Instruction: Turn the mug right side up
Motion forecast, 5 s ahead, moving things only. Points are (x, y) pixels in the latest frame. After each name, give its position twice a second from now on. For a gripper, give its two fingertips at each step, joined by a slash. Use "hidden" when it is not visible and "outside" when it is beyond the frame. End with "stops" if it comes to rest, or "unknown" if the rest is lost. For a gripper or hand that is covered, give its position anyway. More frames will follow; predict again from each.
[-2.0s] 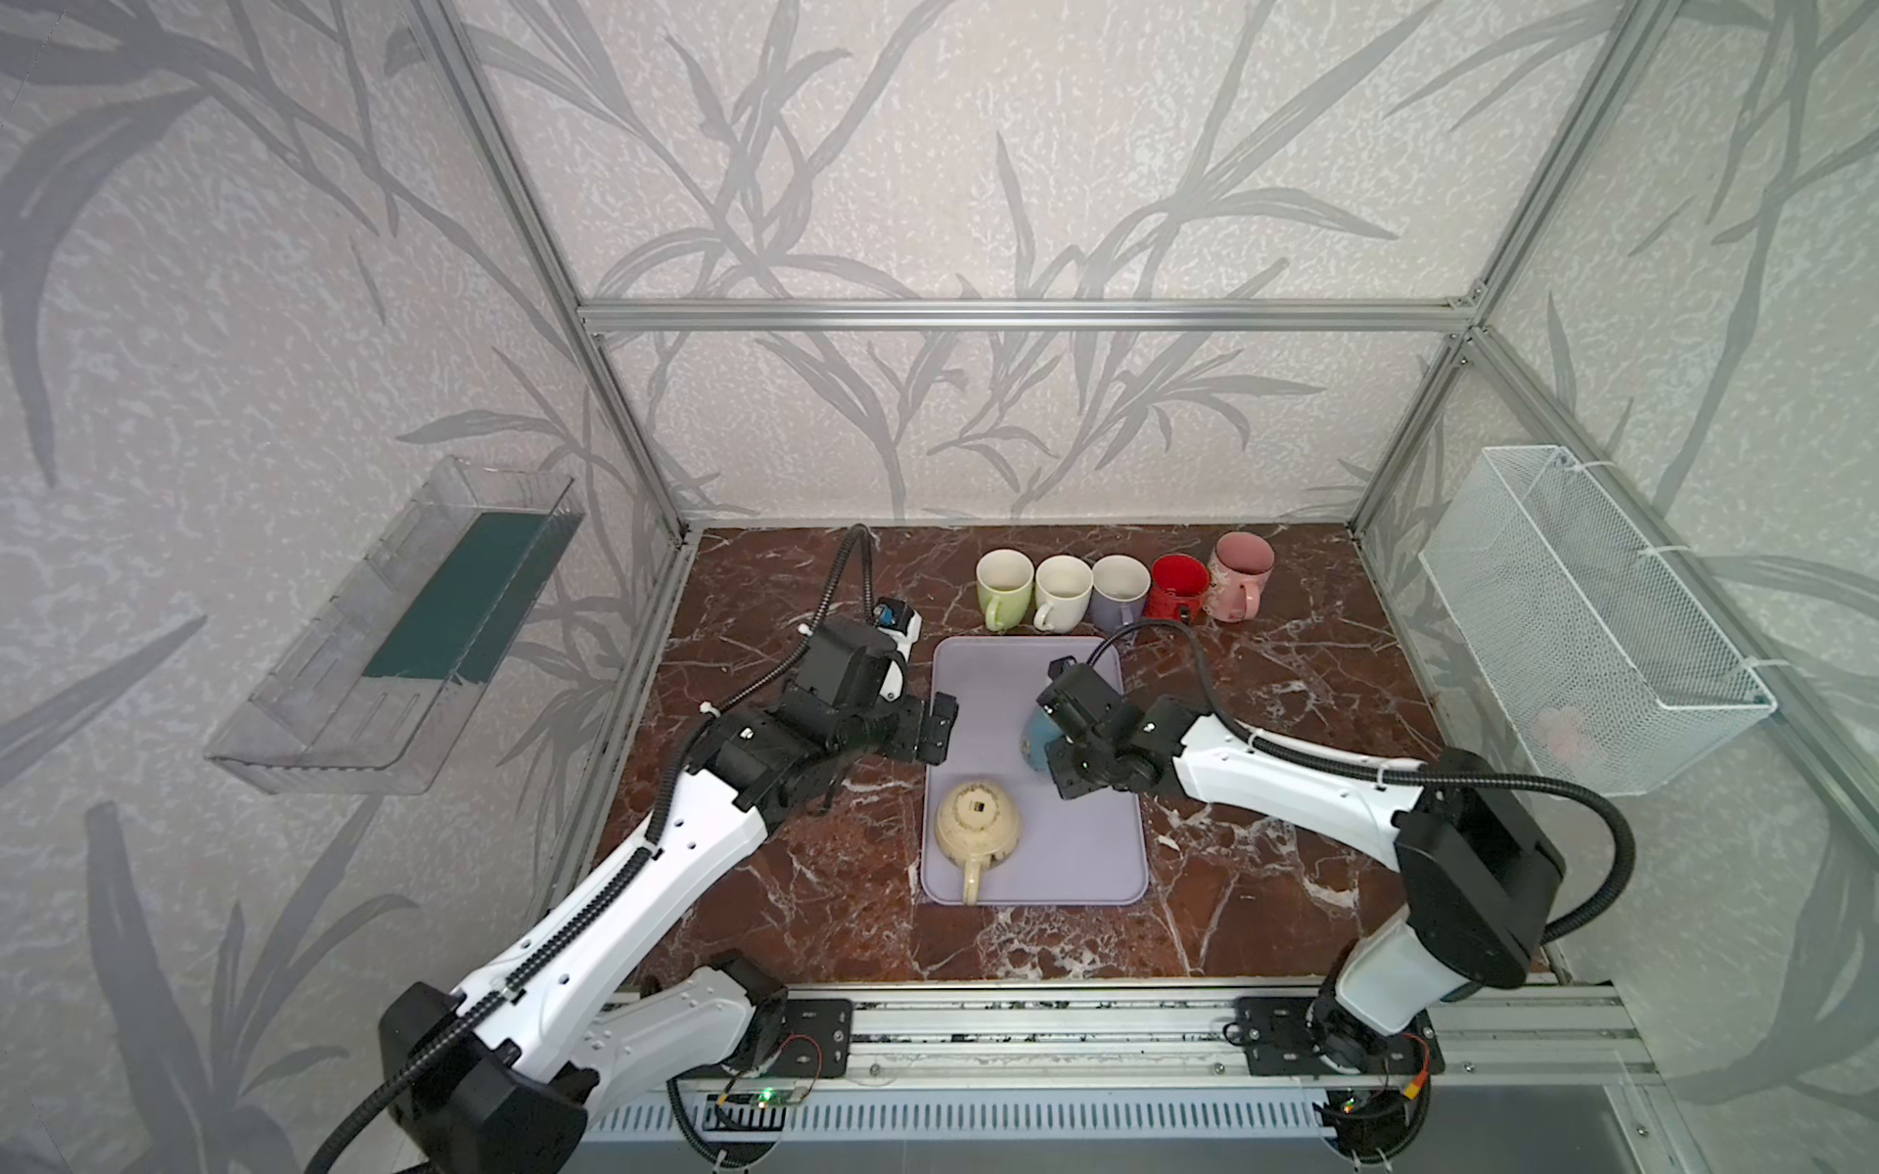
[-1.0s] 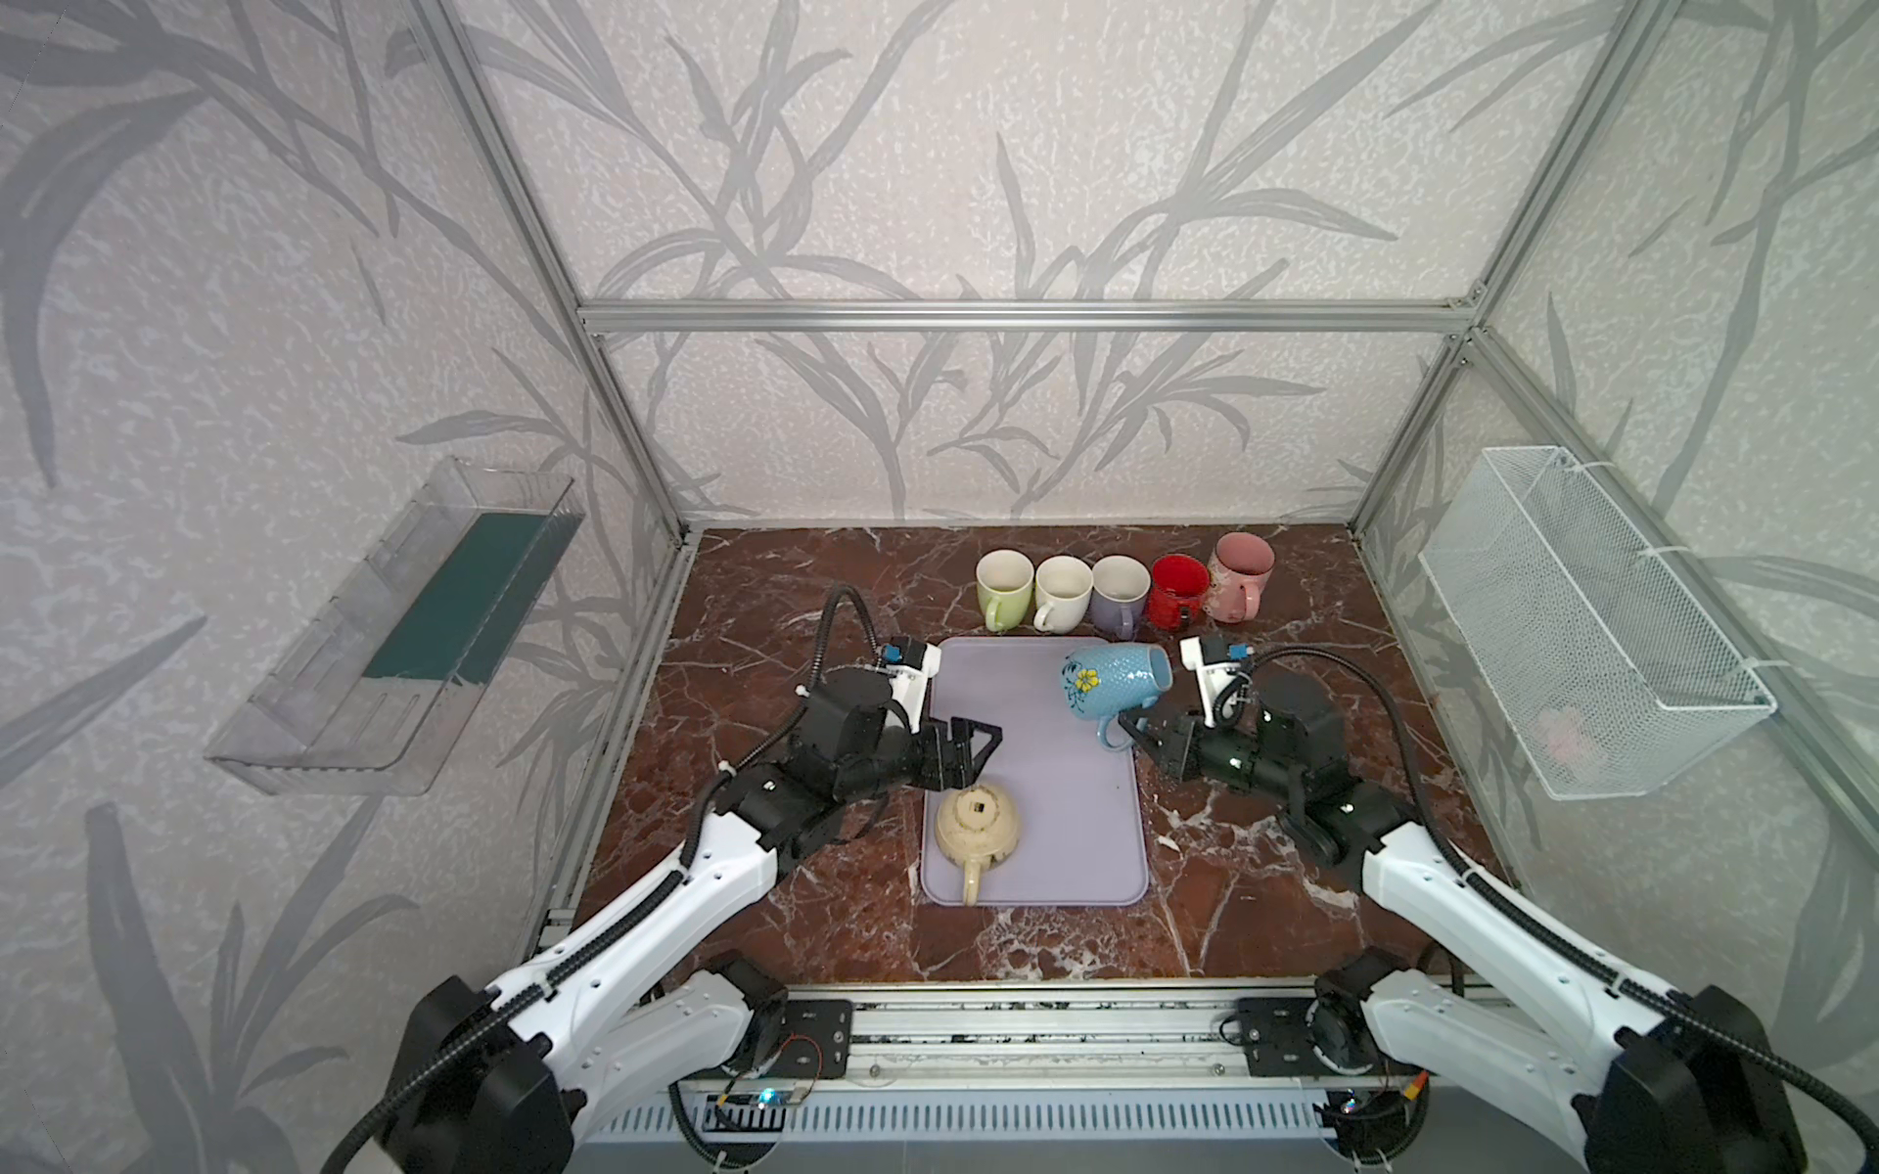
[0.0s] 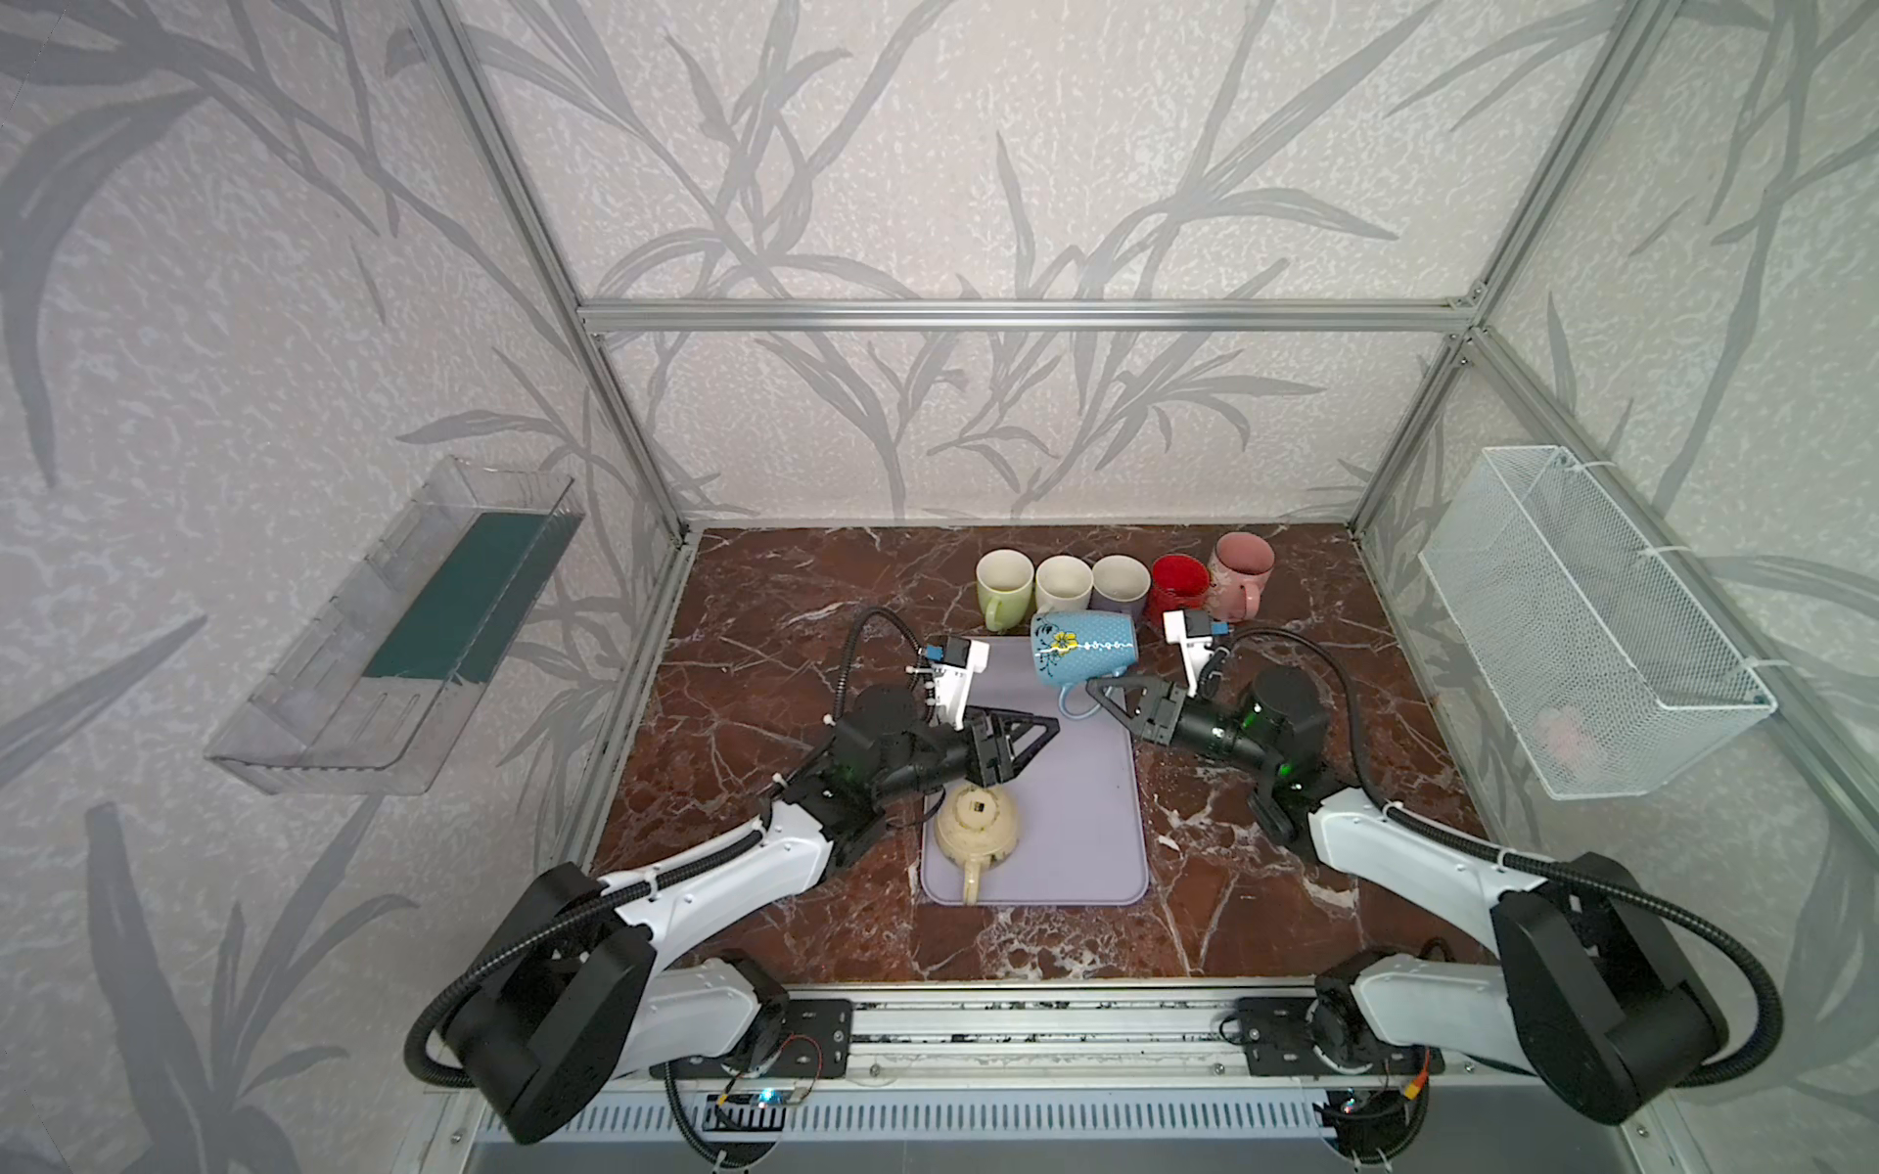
blue flower mug: (1083, 649) (1075, 649) (1066, 649) (1066, 646) (1042, 664) (993, 680) (945, 668) (931, 626) (938, 602) stops
robot's left gripper: (1035, 722)/(1058, 727) (1058, 699)/(1073, 704) (1065, 700)/(1073, 702) (1063, 694)/(1066, 695) (1040, 713)/(1044, 714) (985, 733)/(991, 734) (938, 711)/(946, 712) (912, 662)/(920, 663) (926, 627)/(933, 628) (934, 607)/(941, 609) (936, 624)/(943, 625)
robot's right gripper: (1089, 684)/(1091, 684) (1078, 685)/(1079, 684) (1069, 686)/(1069, 685) (1065, 684)/(1066, 683) (1055, 708)/(1057, 701) (1062, 729)/(1070, 724) (1079, 749)/(1097, 744) stops

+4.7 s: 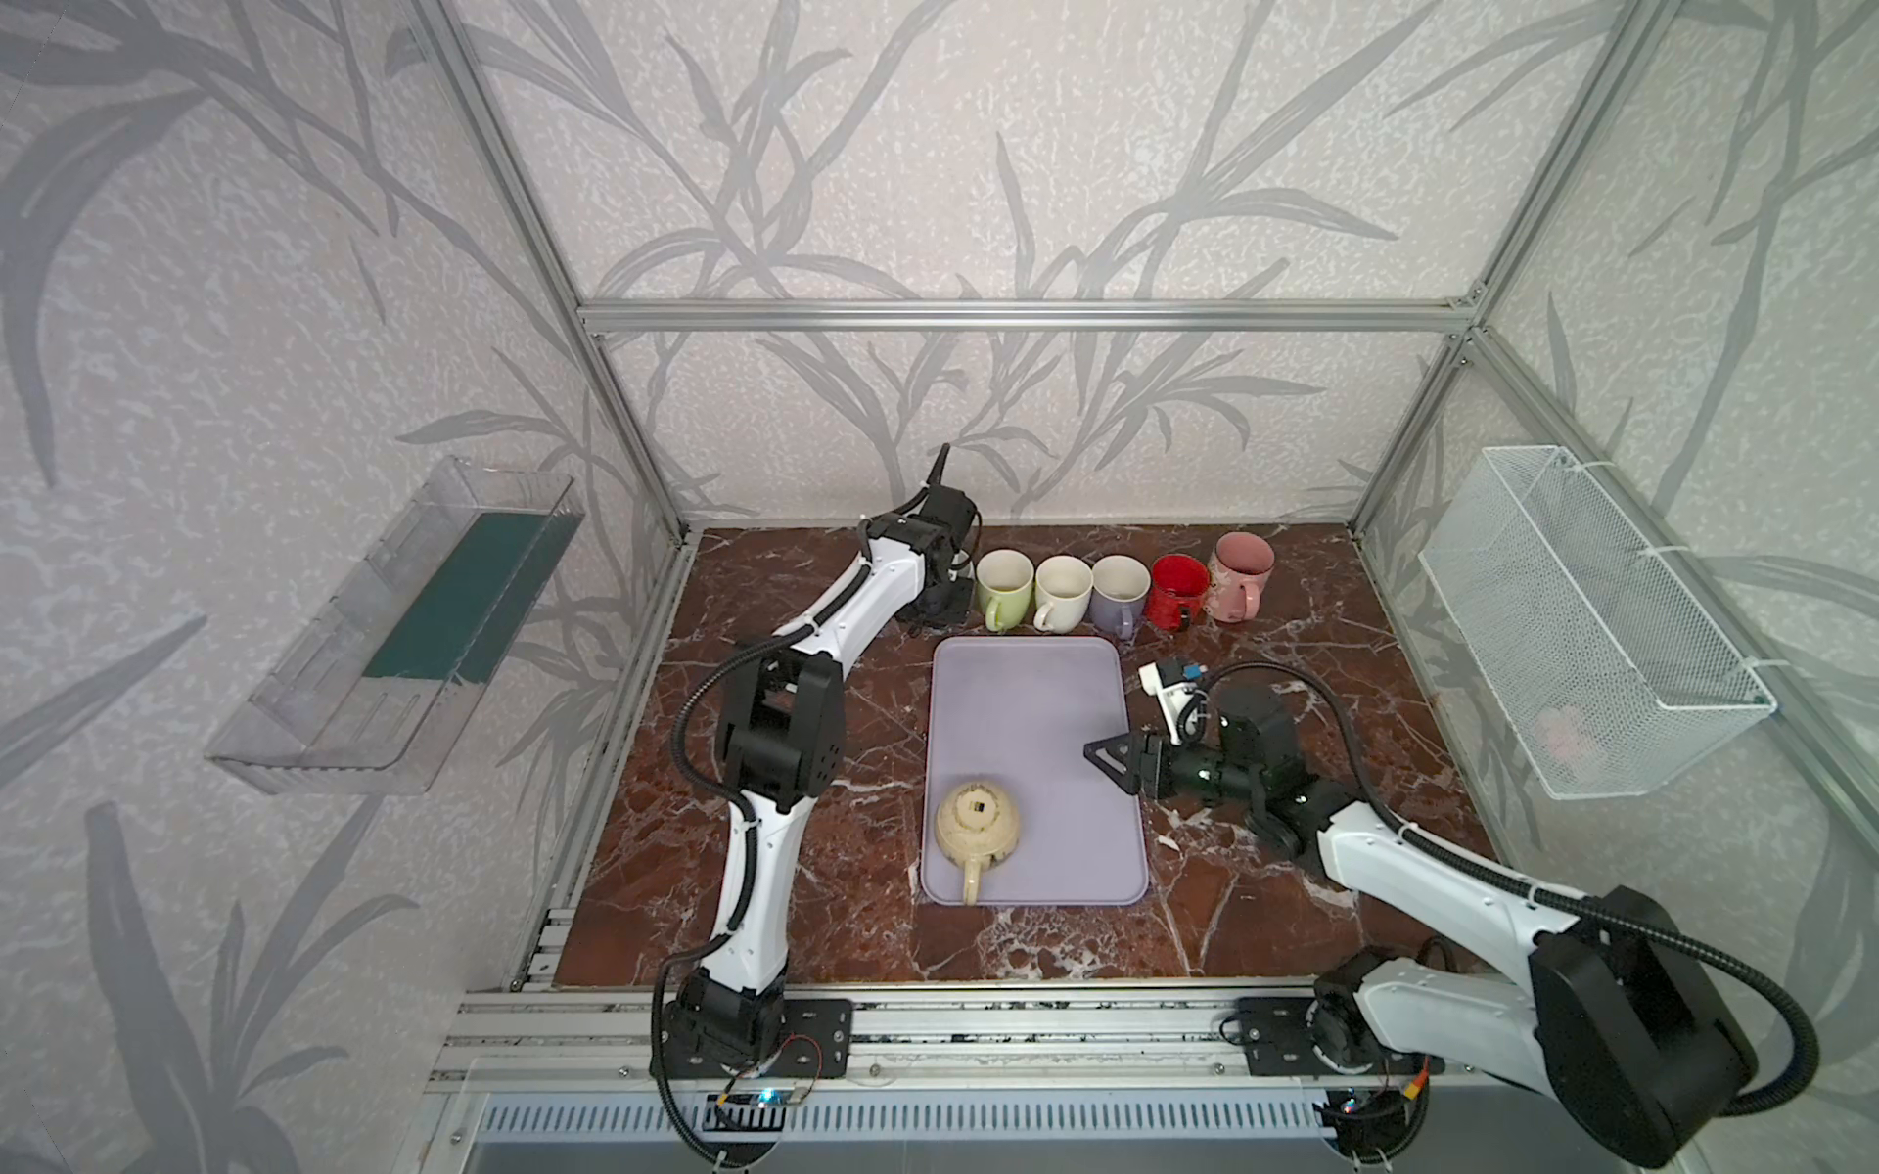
round tan mug: (978, 828) (978, 828) (978, 828) (978, 828) (978, 828) (978, 828) (978, 828) (978, 828) (985, 823) (1009, 809) (1031, 787)
robot's left gripper: (935, 617)/(941, 618) (937, 625)/(944, 626) (936, 625)/(948, 626) (931, 617)/(955, 621) (915, 601)/(948, 605) (910, 688)/(945, 694) (898, 792)/(931, 797) (912, 830)/(927, 831) (936, 833)/(941, 833) (966, 807)/(969, 807) (994, 765)/(996, 765)
robot's right gripper: (1086, 750)/(1107, 748) (1087, 749)/(1108, 747) (1087, 748)/(1108, 747) (1089, 747)/(1110, 745) (1089, 757)/(1112, 754) (1071, 776)/(1097, 766) (1059, 813)/(1086, 799) (1040, 854)/(1067, 836) (1025, 856)/(1053, 839) (1027, 845)/(1055, 830) (1047, 817)/(1076, 805)

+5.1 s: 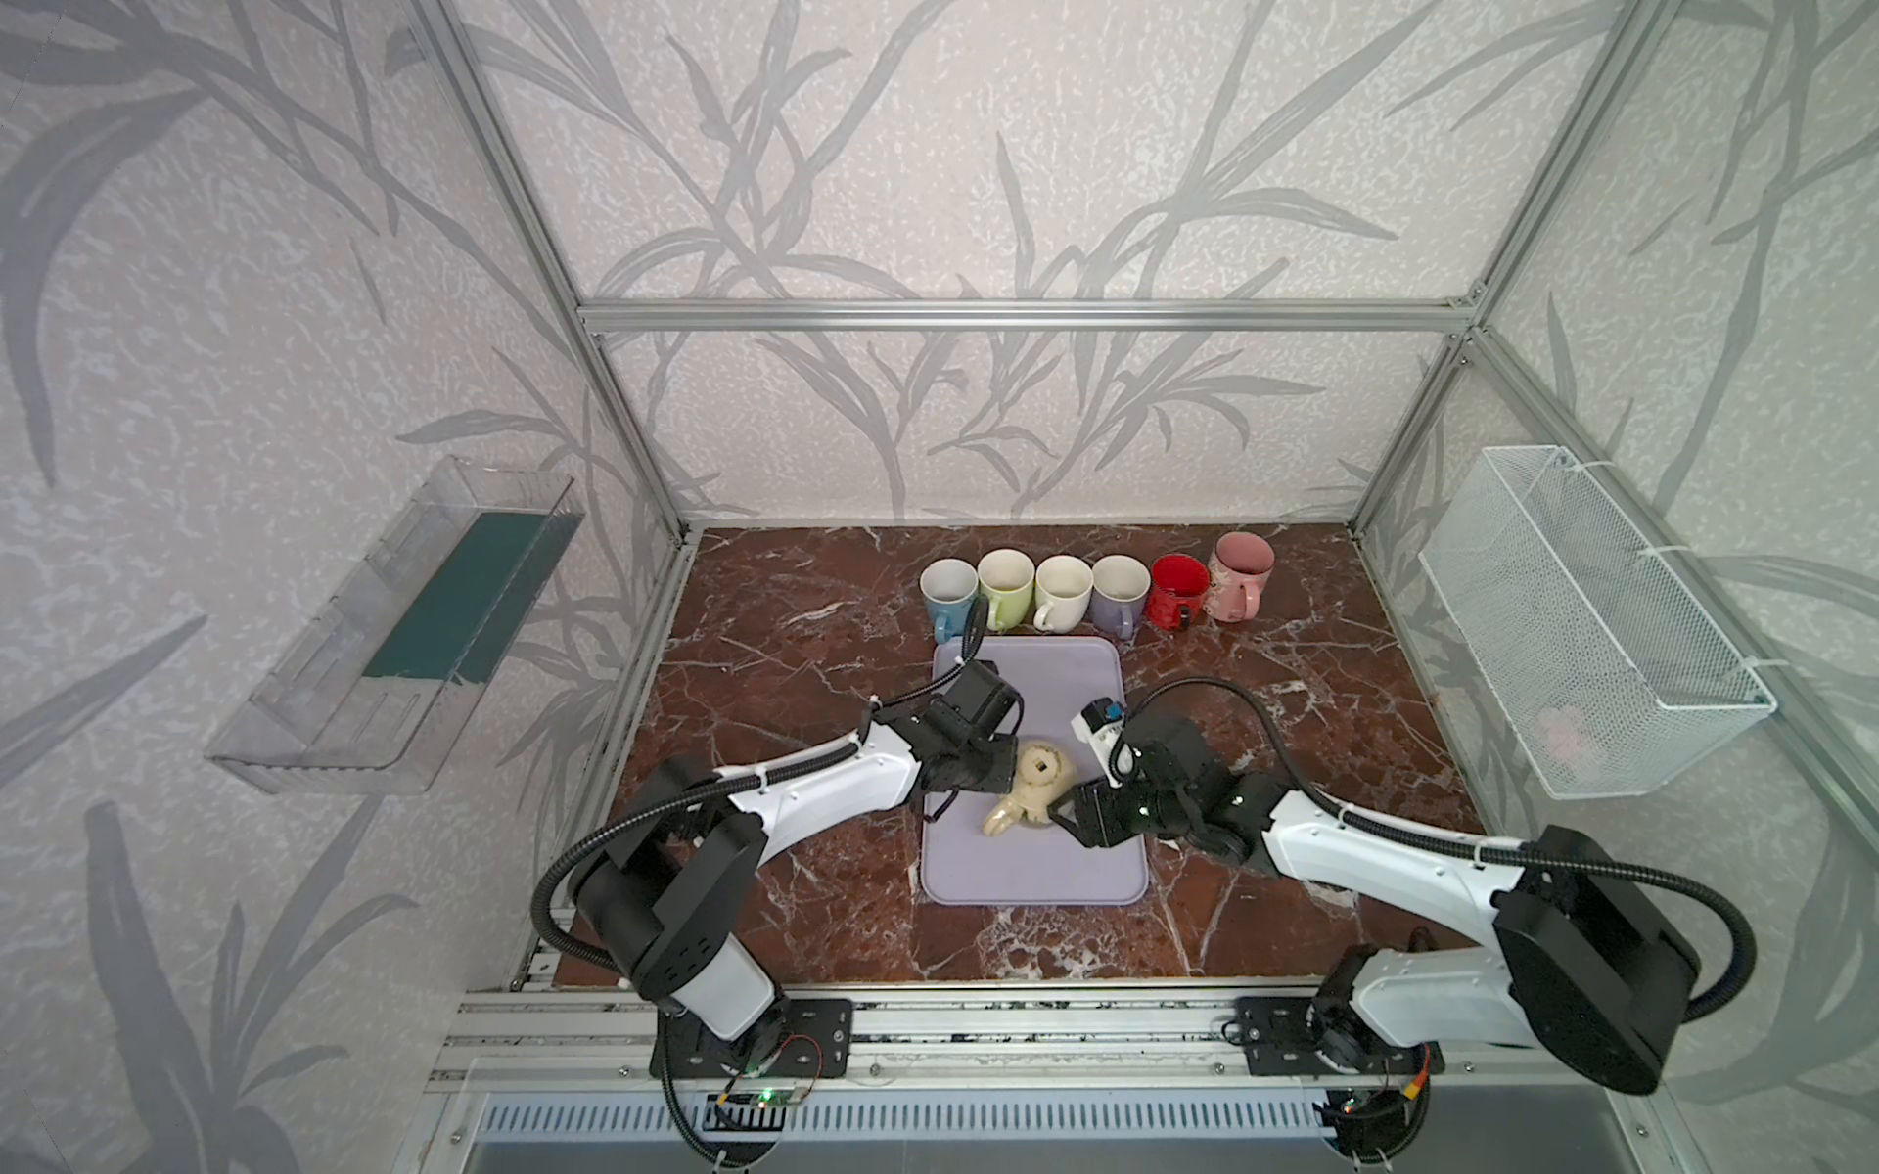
round tan mug: (1033, 784) (1033, 775) (1030, 748) stops
robot's left gripper: (994, 765)/(996, 765) (991, 810)/(993, 810) (1038, 816)/(1040, 816) (1033, 781)/(1035, 781) (963, 751)/(965, 751) (895, 769)/(940, 773) (877, 773)/(937, 777) stops
robot's right gripper: (1049, 813)/(1079, 802) (1050, 810)/(1077, 802) (1048, 772)/(1076, 766) (1076, 770)/(1106, 763) (1067, 786)/(1100, 772) (1056, 800)/(1086, 787) (1041, 793)/(1068, 781) (1038, 785)/(1052, 779) stops

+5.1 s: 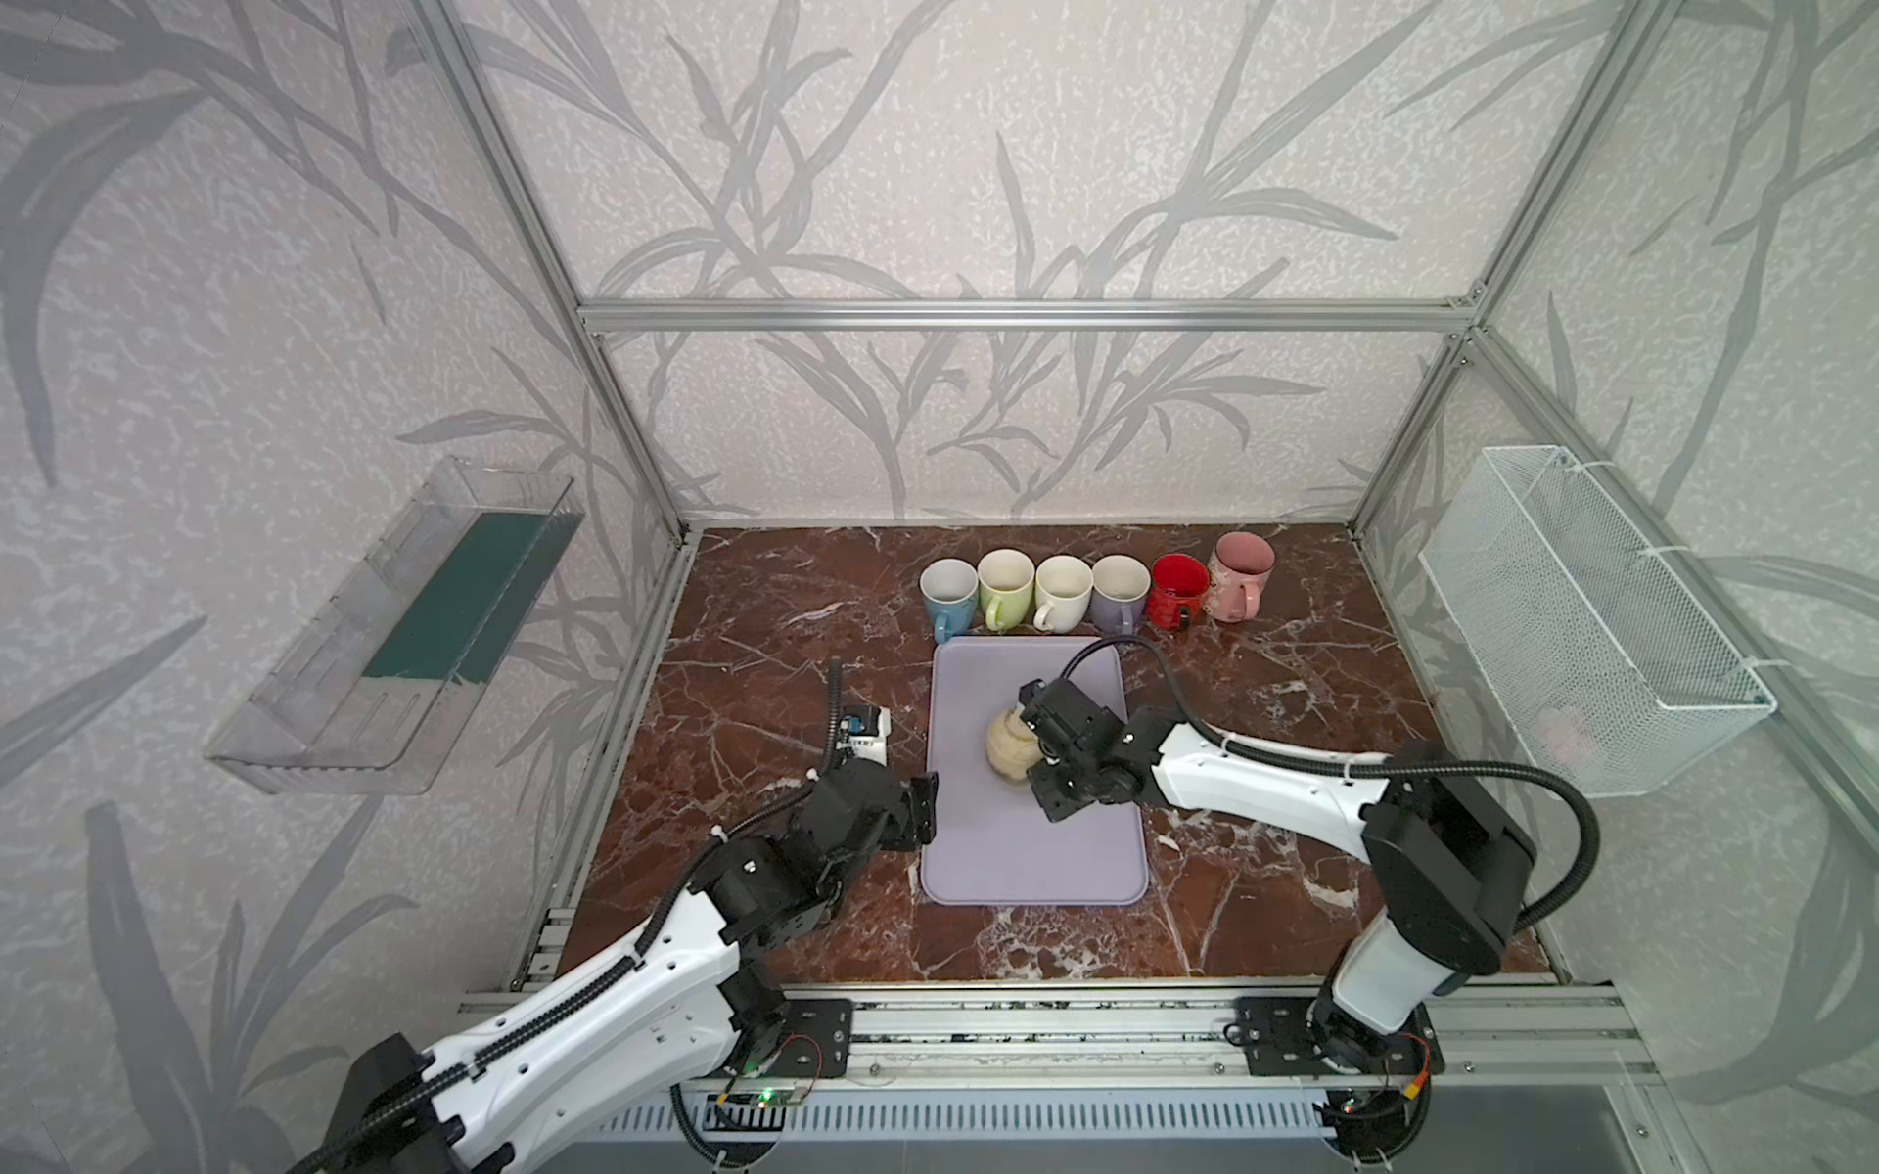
round tan mug: (1025, 745) (1060, 745) (1047, 730) (1034, 711) stops
robot's left gripper: (876, 776)/(934, 778) (897, 777)/(950, 778) (969, 770)/(991, 773) (1010, 763)/(1025, 766) (1034, 763)/(1042, 765) stops
robot's right gripper: (1046, 784)/(1058, 778) (1073, 784)/(1083, 782) (1064, 770)/(1070, 769) (1057, 751)/(1061, 751) stops

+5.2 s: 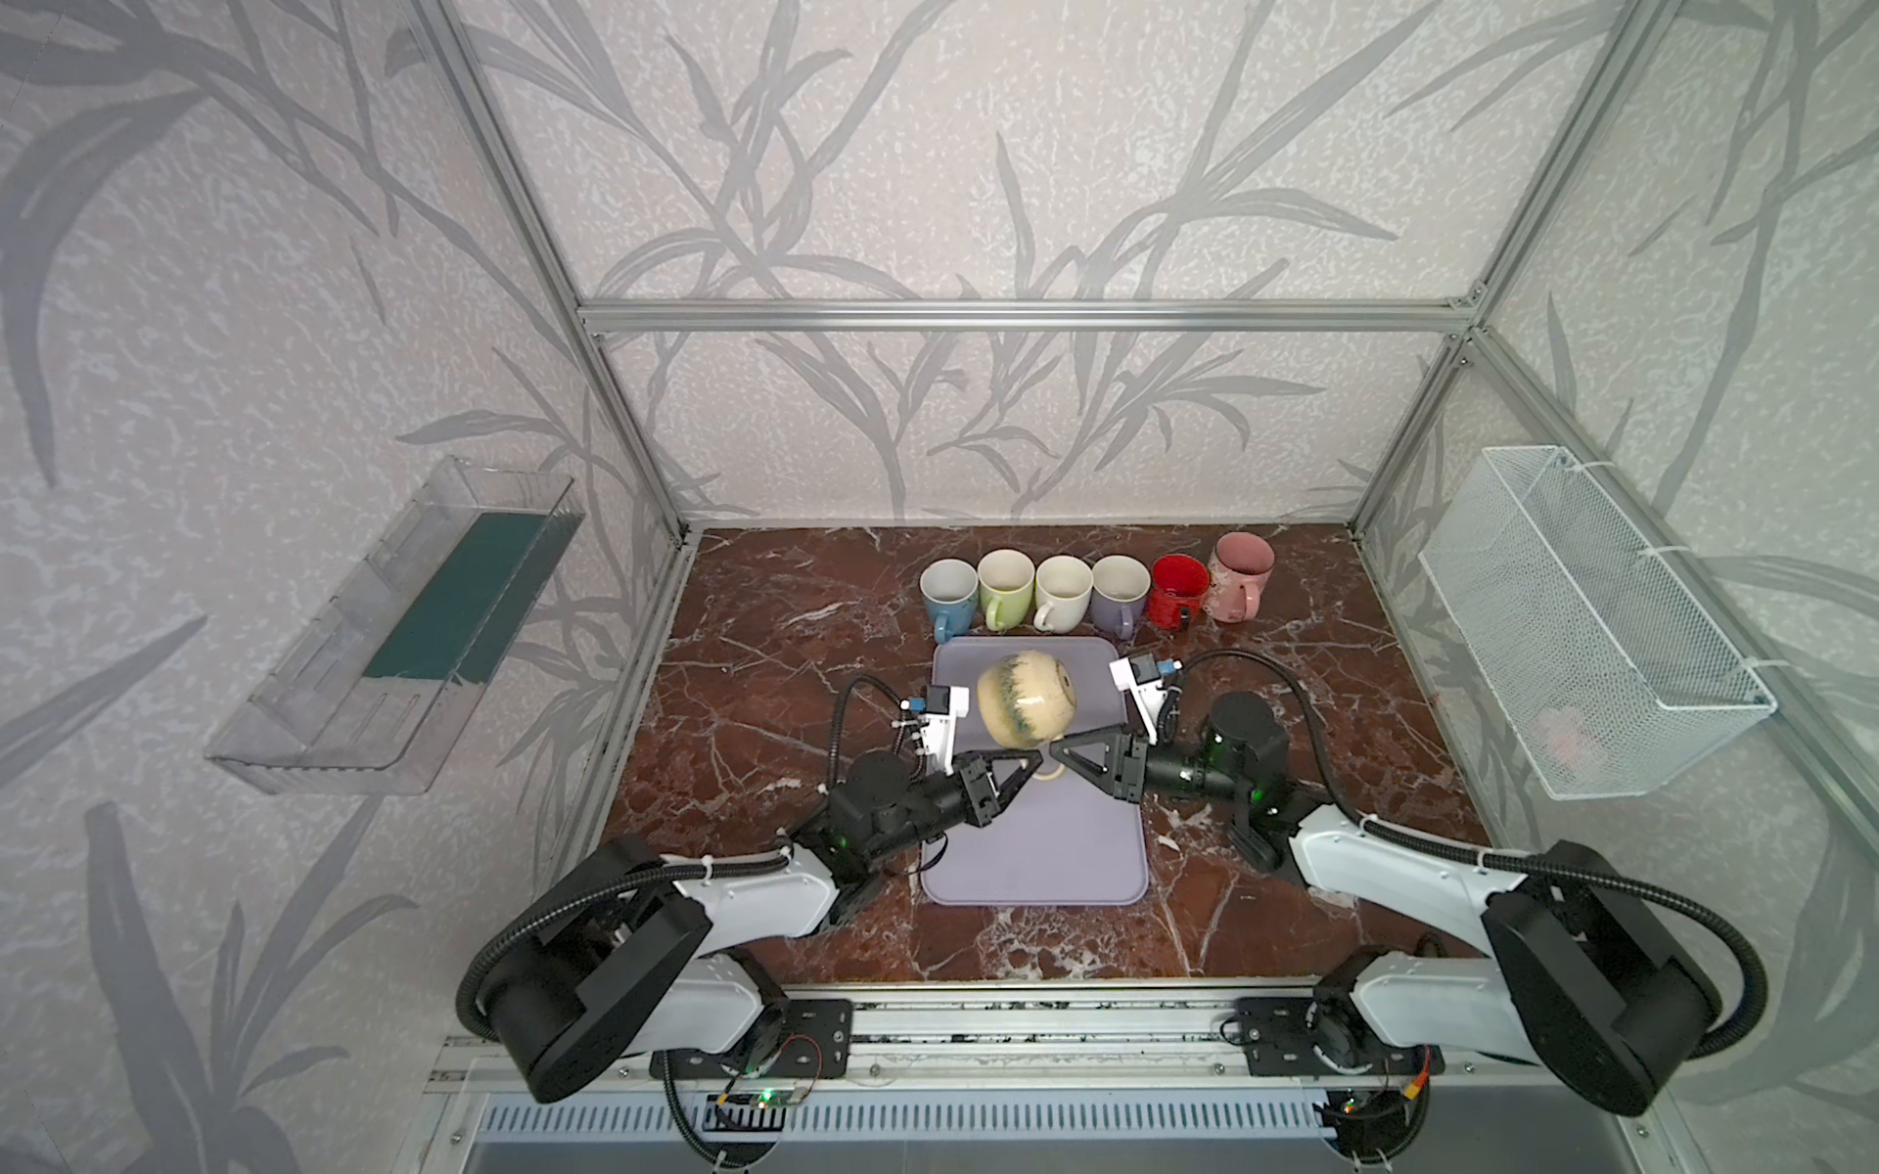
round tan mug: (1025, 704) (1018, 701) (1016, 699) (1016, 696) (1012, 703) (988, 719) (940, 714) (896, 689) (880, 668) (872, 647) (867, 629)
robot's left gripper: (1036, 758)/(1040, 759) (1034, 758)/(1043, 759) (1032, 757)/(1043, 758) (1029, 748)/(1034, 748) (1022, 755)/(1026, 756) (990, 768)/(995, 768) (939, 765)/(946, 763) (894, 732)/(901, 729) (877, 697)/(884, 694) (867, 668)/(875, 666) (853, 657)/(861, 656)
robot's right gripper: (1050, 749)/(1053, 747) (1047, 745)/(1049, 744) (1043, 743)/(1046, 742) (1040, 741)/(1042, 739) (1036, 751)/(1039, 748) (1033, 767)/(1040, 763) (1043, 774)/(1052, 771) (1056, 787)/(1067, 783) stops

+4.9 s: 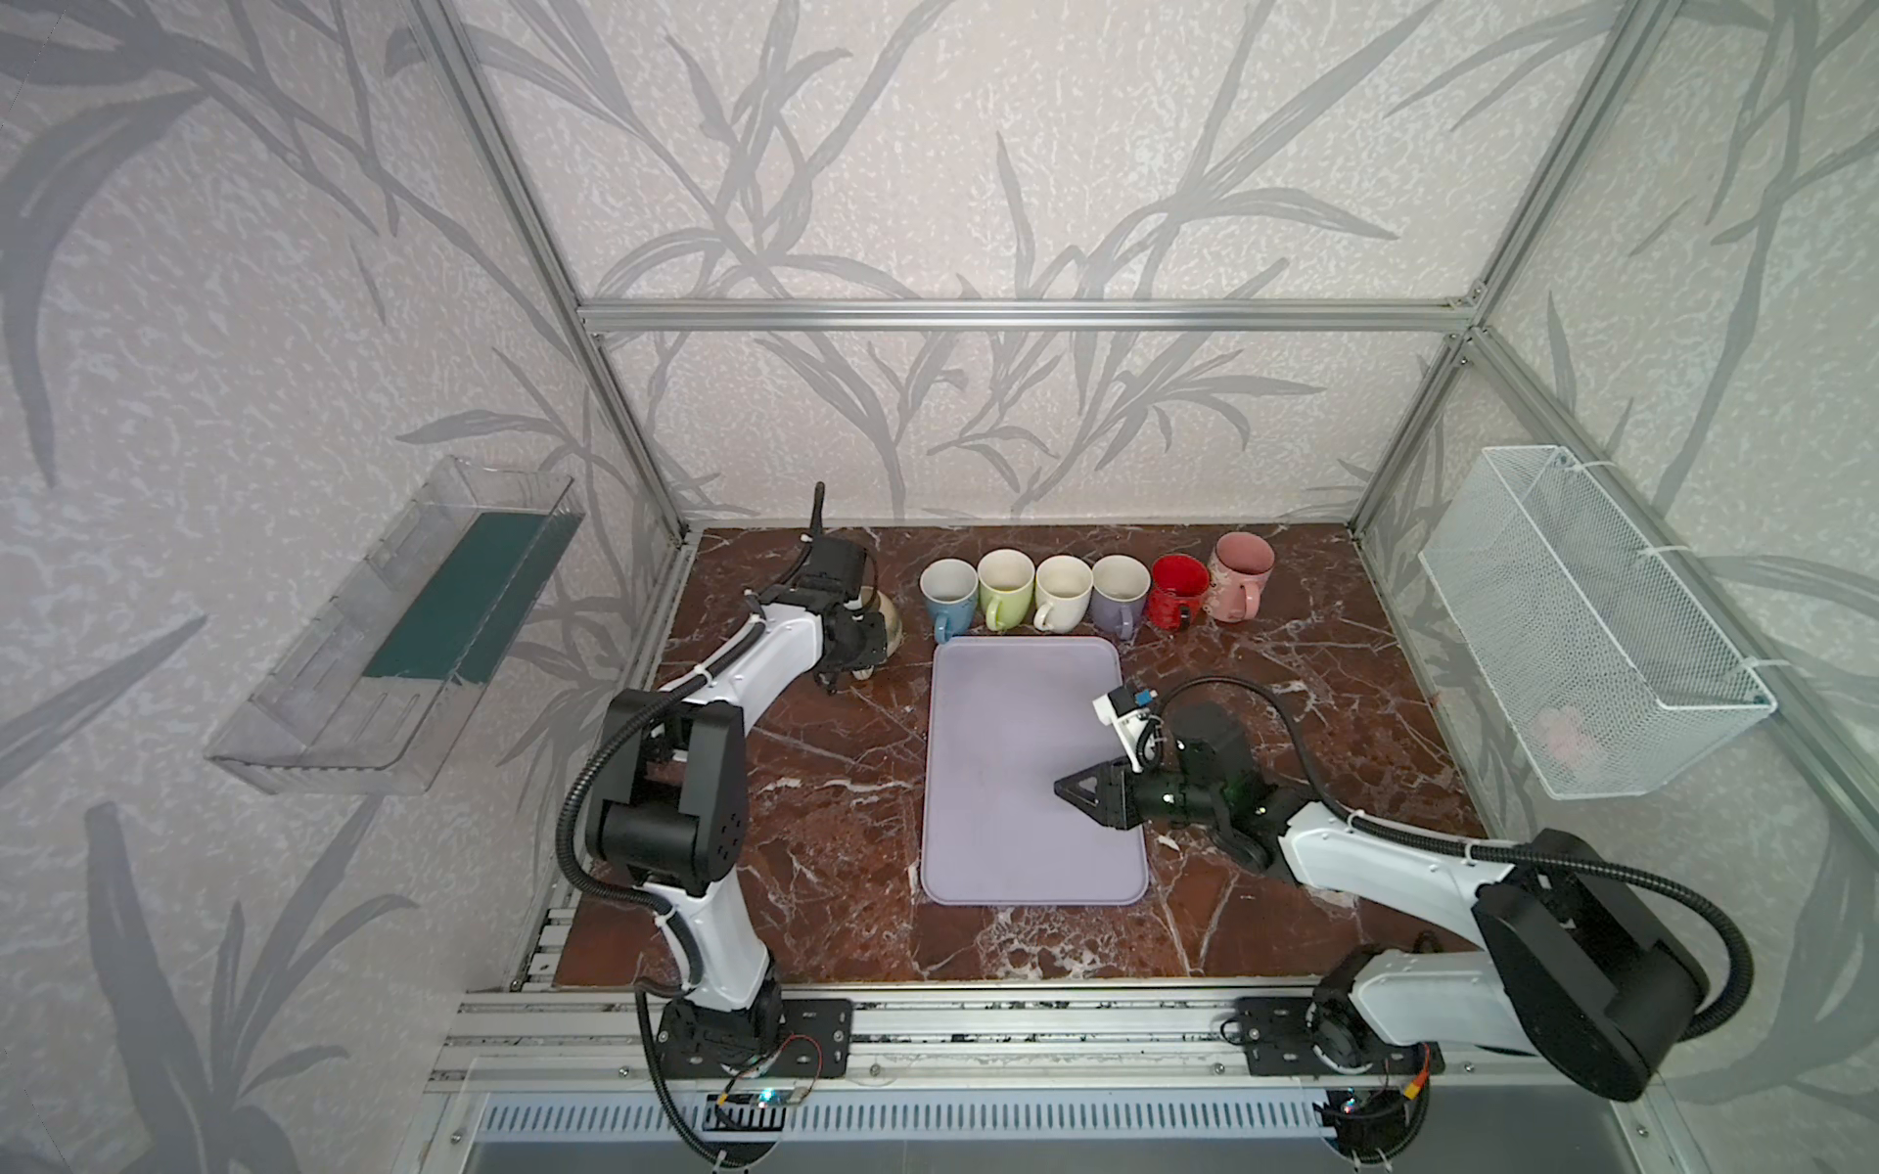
robot's left gripper: (855, 652)/(863, 651) (854, 646)/(861, 646) (869, 632)/(876, 633) (877, 629)/(884, 630) (876, 627)/(894, 630) (860, 607)/(892, 610) (802, 636)/(875, 637) (751, 695)/(830, 690) (747, 689)/(820, 680) (765, 684)/(832, 678) (773, 675)/(841, 674)
robot's right gripper: (1056, 788)/(1066, 785) (1056, 789)/(1066, 785) (1055, 791)/(1066, 788) (1055, 791)/(1065, 788) (1065, 784)/(1078, 780) (1083, 772)/(1102, 766) (1153, 721)/(1196, 707) (1223, 708)/(1305, 707) (1205, 716)/(1282, 710) (1212, 704)/(1291, 699) (1219, 694)/(1300, 696)

